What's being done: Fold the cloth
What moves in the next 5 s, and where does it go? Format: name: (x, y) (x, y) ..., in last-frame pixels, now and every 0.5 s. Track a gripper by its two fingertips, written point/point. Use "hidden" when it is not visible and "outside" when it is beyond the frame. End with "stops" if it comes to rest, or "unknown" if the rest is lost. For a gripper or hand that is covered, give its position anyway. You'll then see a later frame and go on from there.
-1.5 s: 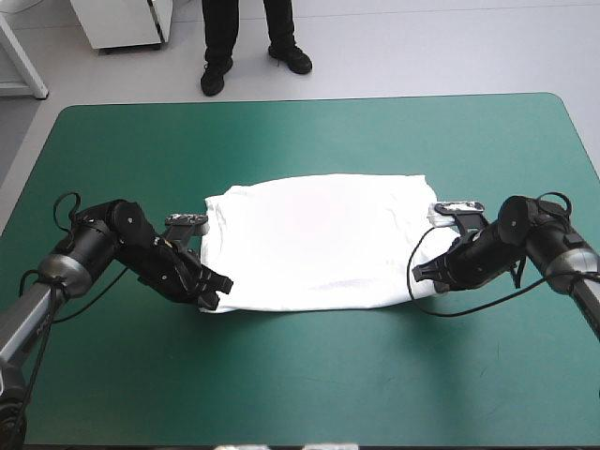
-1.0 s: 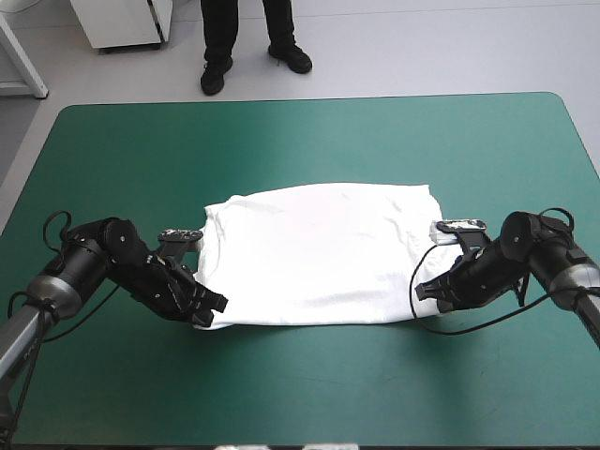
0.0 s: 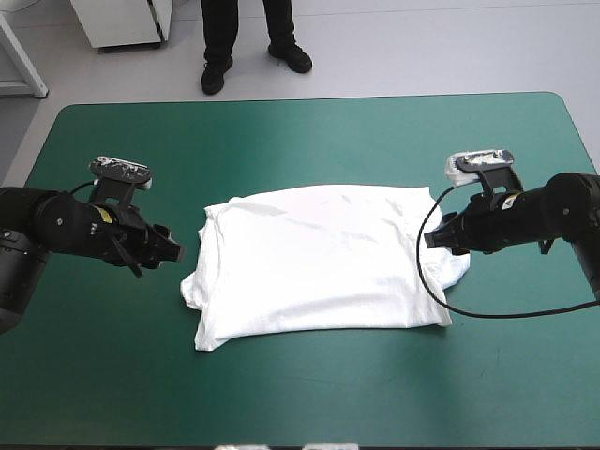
left gripper: (180, 259)/(170, 232) (188, 270)/(177, 249) (195, 281)/(185, 266) (203, 291)/(192, 282) (206, 278)/(203, 274) (242, 278)/(239, 274) (241, 274)/(240, 255) (236, 262)/(234, 235) (231, 249)/(226, 223) stops
right gripper: (450, 253)/(444, 217) (453, 249)/(446, 213) (456, 246)/(448, 209) (459, 242)/(450, 204) (459, 243)/(450, 205) (459, 244)/(450, 205) (474, 244)/(466, 206) (470, 242)/(465, 209) (449, 248)/(450, 222) (446, 258)/(455, 243) (443, 257)/(446, 253)

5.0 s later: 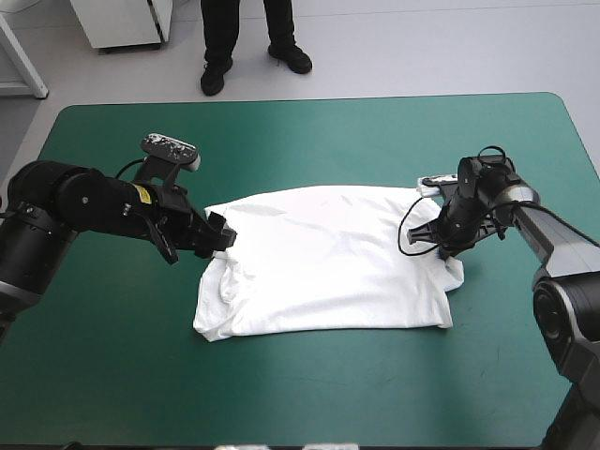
left gripper: (230, 247)/(225, 221) (221, 250)/(219, 223) (213, 253)/(212, 224) (204, 256)/(206, 227) (194, 336)/(194, 308) (214, 335)/(225, 311) (210, 329)/(218, 317) (211, 327)/(216, 320) (212, 325)/(215, 322) (213, 326)/(216, 322) (215, 303)/(216, 299)
right gripper: (443, 258)/(447, 253) (426, 249)/(430, 243) (408, 240)/(412, 233) (392, 231)/(395, 223) (438, 231)/(427, 195) (470, 287)/(459, 251) (467, 306)/(459, 272) (444, 317)/(444, 290) (427, 324)/(432, 308) (431, 322)/(432, 317) (434, 299)/(434, 295)

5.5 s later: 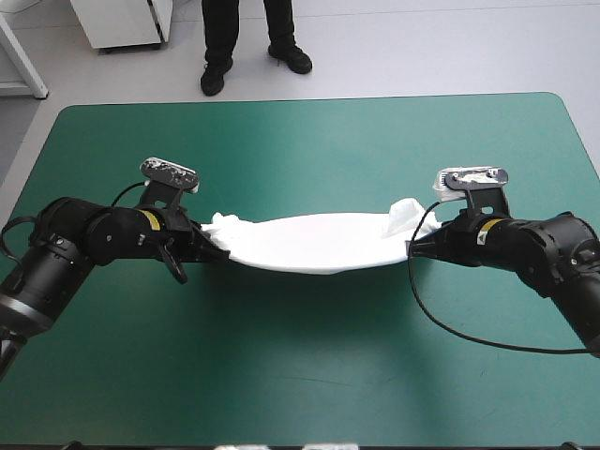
left gripper: (215, 250)/(215, 246) (223, 237)/(224, 233) (232, 232)/(233, 228) (238, 242)/(240, 235) (239, 245)/(241, 229) (237, 232)/(236, 205) (272, 228)/(272, 214) (307, 230)/(308, 226) (324, 237)/(326, 233) stops
right gripper: (428, 249)/(428, 245) (423, 221)/(423, 216) (418, 208)/(418, 204) (414, 225)/(412, 213) (417, 233)/(413, 207) (428, 220)/(422, 187) (456, 216)/(454, 180) (464, 213)/(468, 180) (445, 215)/(457, 186) (431, 226)/(442, 195) (415, 234)/(423, 203)

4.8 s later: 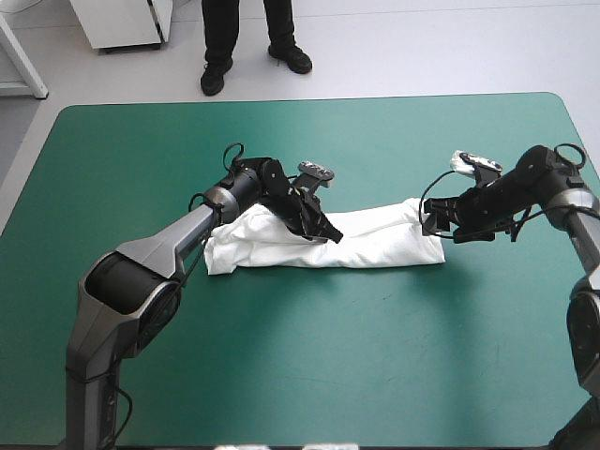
white cloth: (323, 237) (319, 236) (315, 237) (318, 234) (320, 230) (313, 230) (282, 228) (276, 233) stops
left gripper: (326, 240)/(328, 236) (326, 240)/(328, 236) (326, 240)/(328, 236) (326, 240)/(328, 236) (314, 228)/(316, 223) (256, 172)/(254, 164) (149, 120)/(148, 113) (149, 120)/(148, 113) (140, 121)/(140, 114) (150, 135)/(150, 128) (152, 137)/(152, 129)
right gripper: (424, 233)/(432, 202) (405, 234)/(412, 204) (401, 236)/(403, 221) (404, 230)/(405, 221) (406, 216)/(407, 210) (383, 213)/(384, 207) (291, 210)/(292, 205) (254, 229)/(252, 222) (324, 190)/(331, 160) (325, 223)/(329, 194) (314, 238)/(319, 211)

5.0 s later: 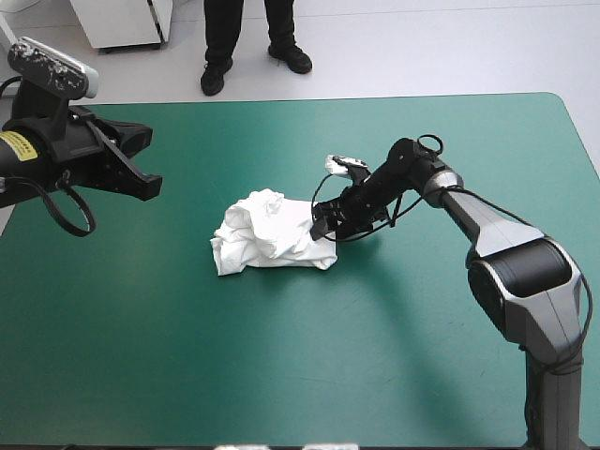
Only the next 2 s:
white cloth: (276, 233) (298, 233) (333, 235) (425, 252) (517, 268)
left gripper: (152, 137)/(152, 129) (151, 137)/(151, 129) (153, 137)/(153, 130) (162, 140)/(162, 132) (172, 143)/(172, 135)
right gripper: (313, 238)/(318, 211) (341, 236)/(344, 221) (381, 240)/(382, 234) (477, 268)/(478, 263) (572, 297)/(573, 292)

